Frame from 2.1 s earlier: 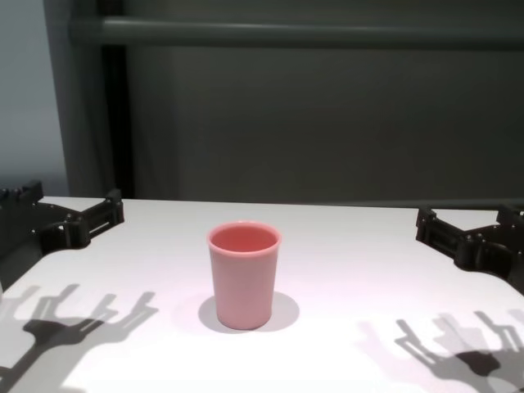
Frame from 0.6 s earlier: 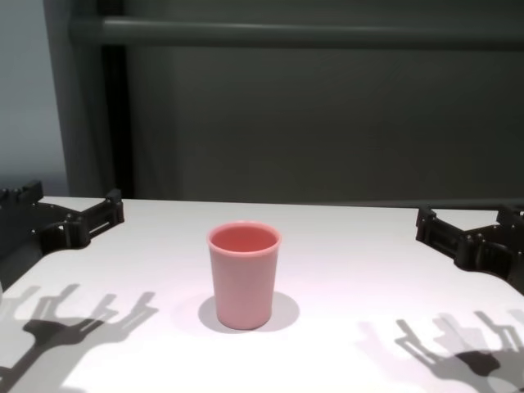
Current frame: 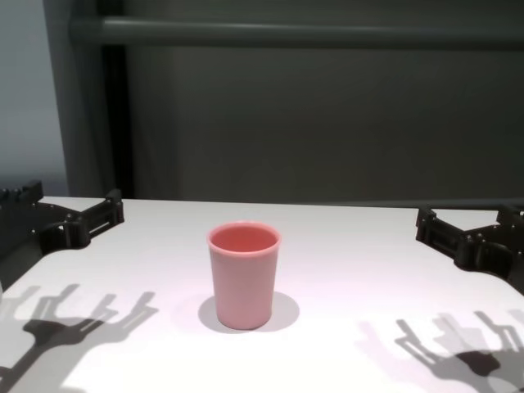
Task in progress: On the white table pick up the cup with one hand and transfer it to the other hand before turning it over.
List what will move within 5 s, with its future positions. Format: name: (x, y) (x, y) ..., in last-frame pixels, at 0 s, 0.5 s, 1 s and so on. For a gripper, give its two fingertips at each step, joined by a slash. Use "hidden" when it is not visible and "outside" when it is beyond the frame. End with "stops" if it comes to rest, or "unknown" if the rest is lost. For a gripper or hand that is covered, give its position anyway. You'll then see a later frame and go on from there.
robot's left gripper: (40, 190)/(112, 197) (40, 190)/(112, 197) (40, 190)/(112, 197) (40, 190)/(112, 197) (40, 184)/(113, 193) (38, 150)/(112, 168) (51, 94)/(123, 130) (103, 66)/(160, 126) (156, 81)/(189, 162) (184, 122)/(194, 211) (194, 155)/(189, 243)

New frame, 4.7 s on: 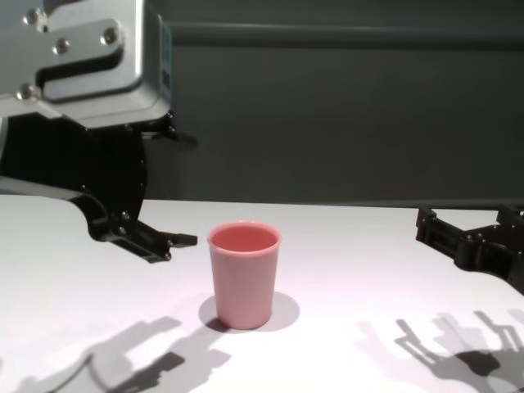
pink cup: (244, 274) (244, 274) (244, 274) (244, 274) (244, 274) (244, 274) (244, 274) (244, 274) (245, 273) (250, 268) (263, 244)
robot's left gripper: (189, 138)/(192, 228) (199, 165)/(189, 250) (214, 178)/(192, 260) (236, 183)/(206, 262) (253, 197)/(220, 273) (256, 215)/(219, 287) (246, 228)/(210, 297) (238, 238)/(209, 296) (238, 251)/(221, 285) (239, 261)/(233, 274) (256, 254)/(254, 260)

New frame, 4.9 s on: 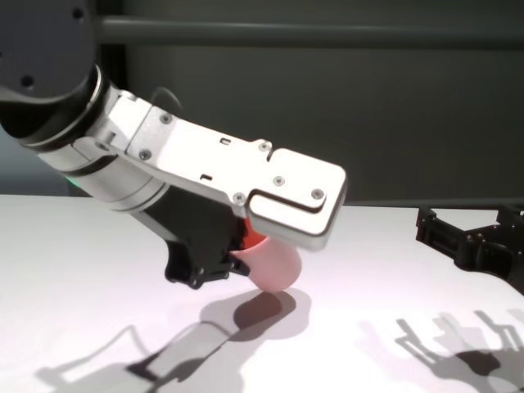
pink cup: (264, 251) (259, 213) (254, 175) (251, 131) (273, 81) (324, 69) (360, 71) (371, 79) stops
robot's left gripper: (252, 257)/(249, 263) (269, 235)/(268, 241) (258, 202)/(258, 208) (247, 146)/(249, 151) (268, 96)/(270, 100) (322, 80)/(324, 84) (358, 83)/(360, 87) (369, 89)/(372, 93) stops
robot's right gripper: (427, 207)/(503, 205) (427, 207)/(503, 205) (427, 207)/(503, 205) (427, 207)/(503, 205) (427, 207)/(503, 205) (427, 207)/(503, 205) (427, 207)/(503, 205) (427, 207)/(503, 205) (427, 207)/(503, 205) (424, 204)/(500, 203) (416, 179)/(491, 180)

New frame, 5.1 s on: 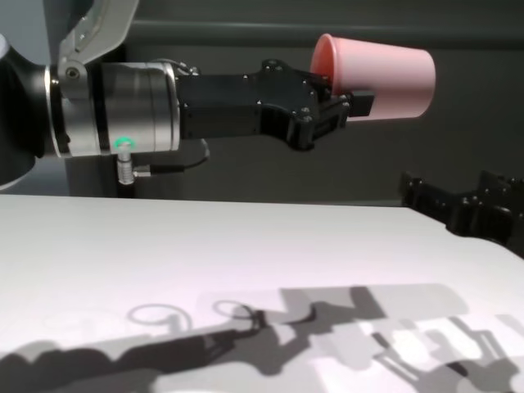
robot's right gripper: (417, 170)/(491, 173) (453, 120)/(511, 147) (513, 85)/outside outside outside/(502, 118) (504, 15)/(480, 94) (479, 14)/(458, 91) (468, 18)/(444, 92) (464, 28)/(439, 100) (458, 37)/(432, 106) (451, 36)/(424, 104)

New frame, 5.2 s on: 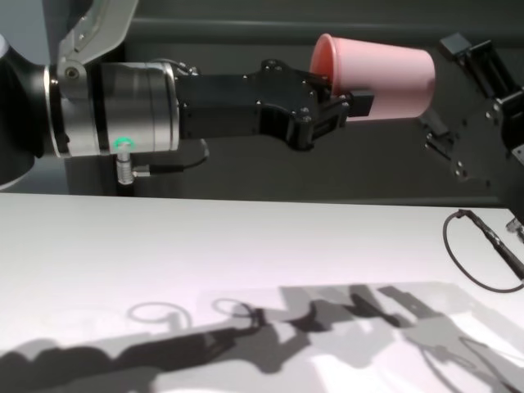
robot's right gripper: (448, 35)/(421, 103) (438, 38)/(412, 106) (427, 42)/(402, 109) (416, 40)/(393, 107) (412, 33)/(388, 101) (413, 26)/(388, 95) (413, 30)/(387, 98) (413, 33)/(388, 101) (413, 36)/(390, 99) (410, 41)/(390, 94) (409, 42)/(390, 93)

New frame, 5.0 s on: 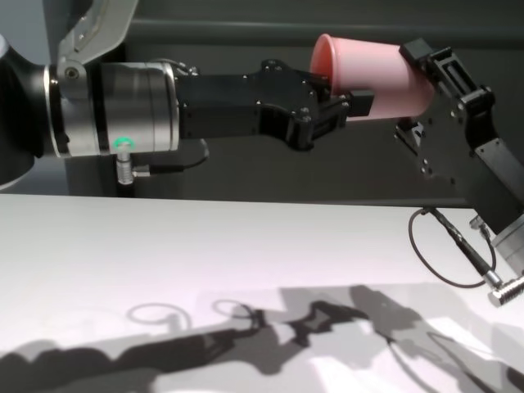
robot's left gripper: (370, 90)/(373, 94) (370, 90)/(373, 94) (370, 90)/(374, 94) (370, 85)/(382, 99) (366, 78)/(392, 108) (349, 77)/(386, 123) (297, 87)/(338, 134) (220, 102)/(270, 135) (153, 123)/(212, 138) (109, 159)/(173, 161) (90, 179)/(157, 179)

